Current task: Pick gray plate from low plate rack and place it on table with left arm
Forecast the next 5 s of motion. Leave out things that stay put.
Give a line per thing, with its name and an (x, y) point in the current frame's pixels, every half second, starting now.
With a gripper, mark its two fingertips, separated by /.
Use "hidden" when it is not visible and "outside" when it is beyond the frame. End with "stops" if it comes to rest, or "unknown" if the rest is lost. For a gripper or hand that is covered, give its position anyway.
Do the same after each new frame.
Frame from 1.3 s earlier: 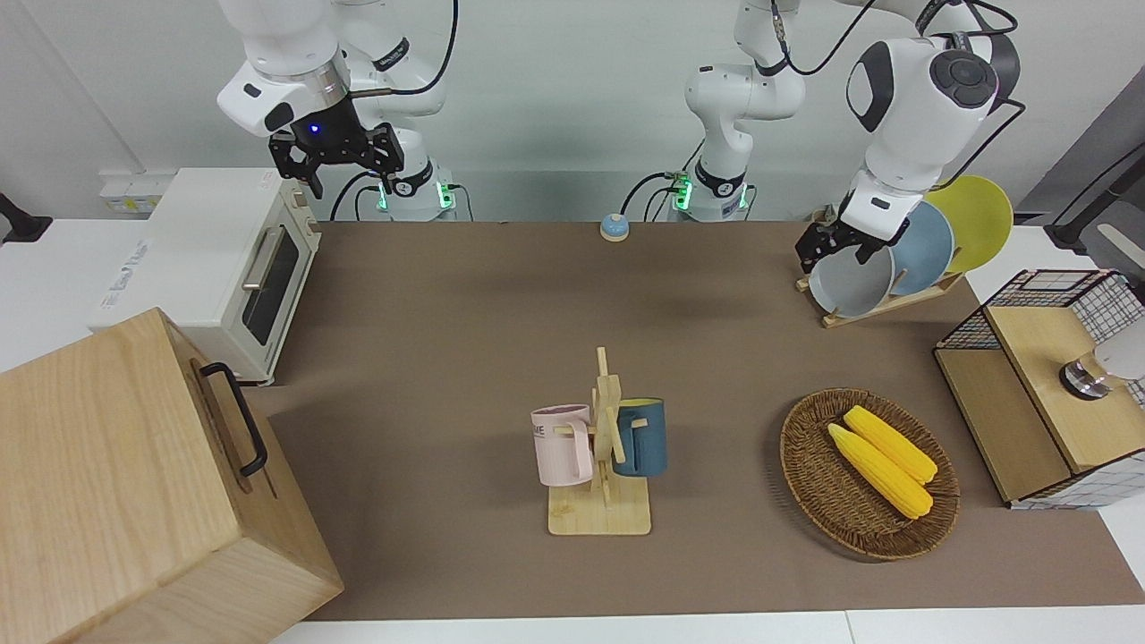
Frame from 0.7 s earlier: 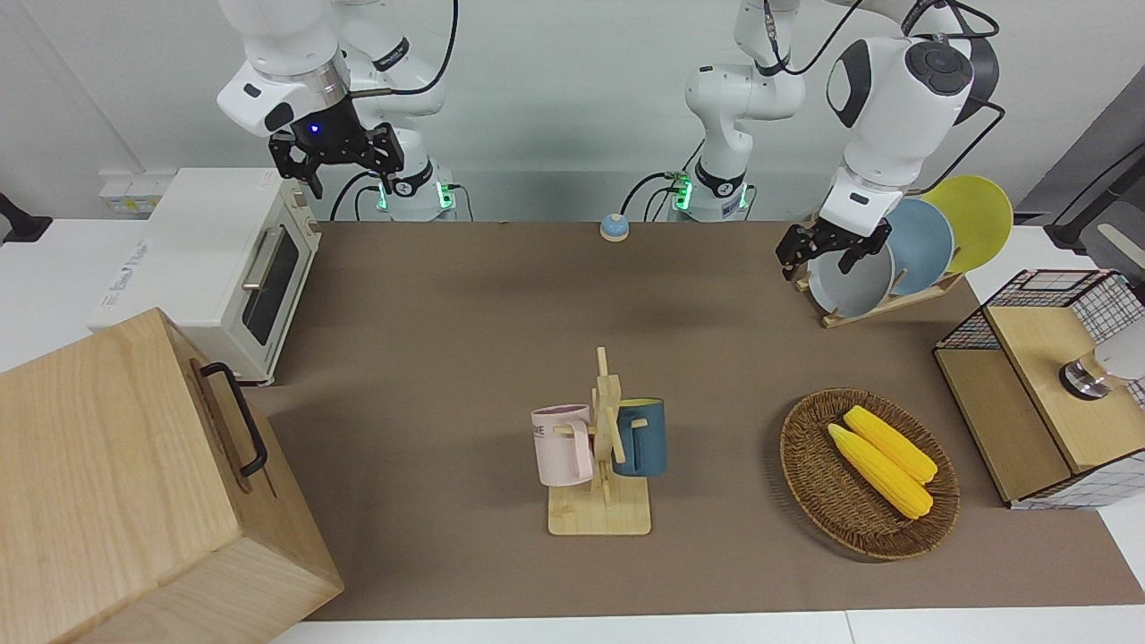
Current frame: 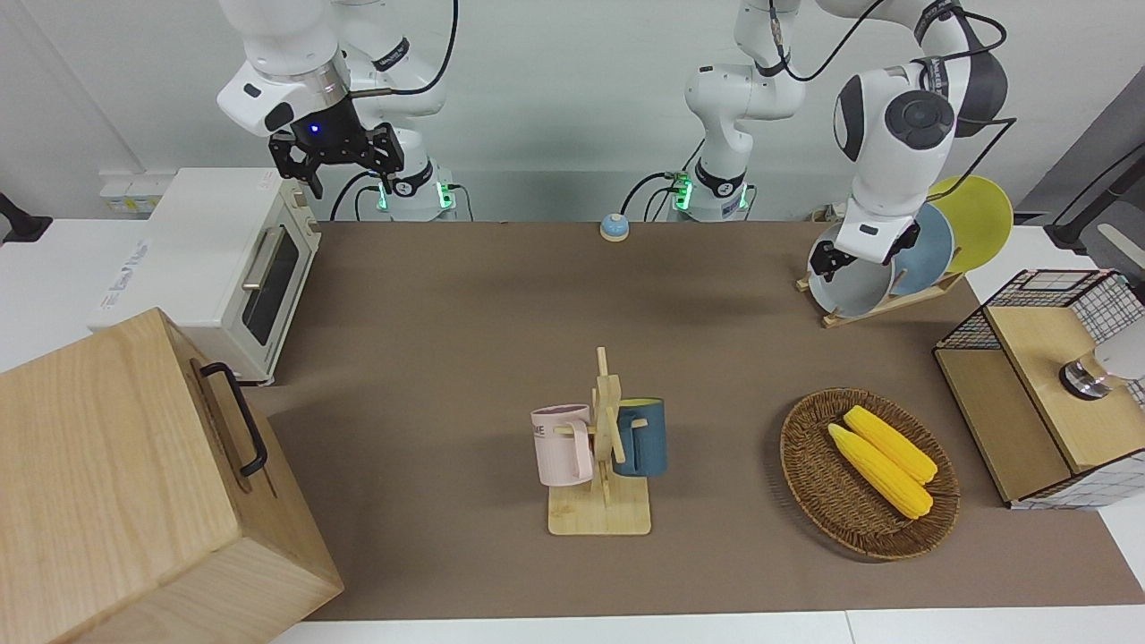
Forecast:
gray plate: (850, 272) (850, 272) (850, 272) (853, 262) (856, 252) (803, 265) (742, 282) (725, 288) (716, 292) (717, 300) (717, 304)
right gripper: (825, 279)/(873, 267) (843, 268)/(869, 261) (848, 261)/(859, 258) (853, 249)/(863, 246) (858, 236)/(867, 234) (814, 246)/(820, 251) (762, 259)/(766, 273) (741, 271)/(745, 284) (725, 283)/(730, 293) stops

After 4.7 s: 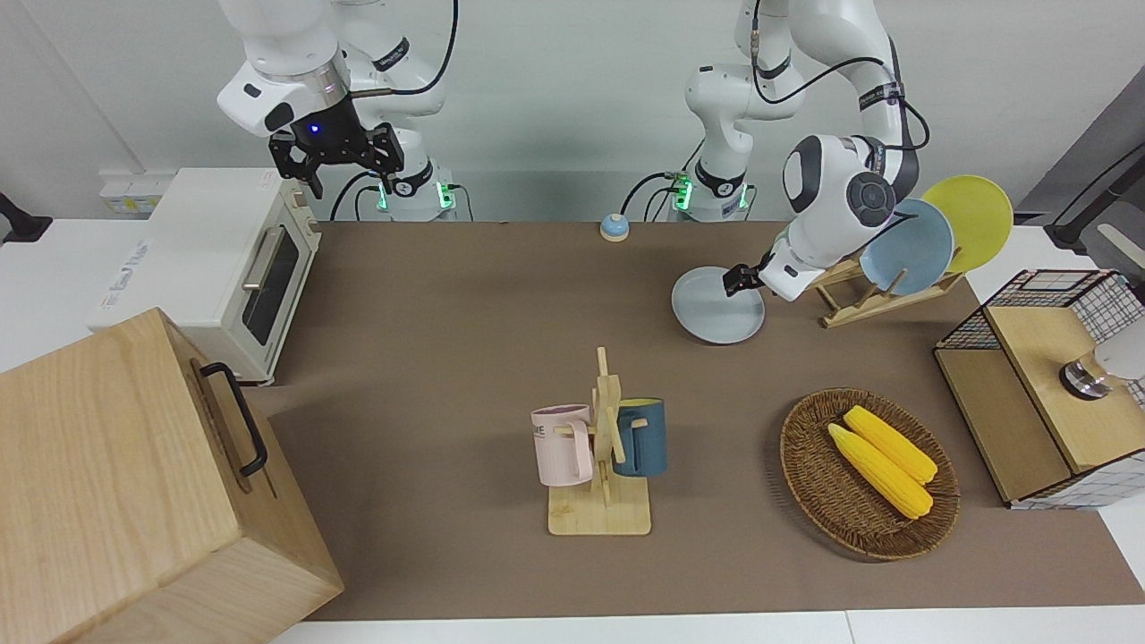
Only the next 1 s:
right gripper: (725, 283)/(730, 295) (736, 279)/(745, 295) (801, 272)/(859, 267)

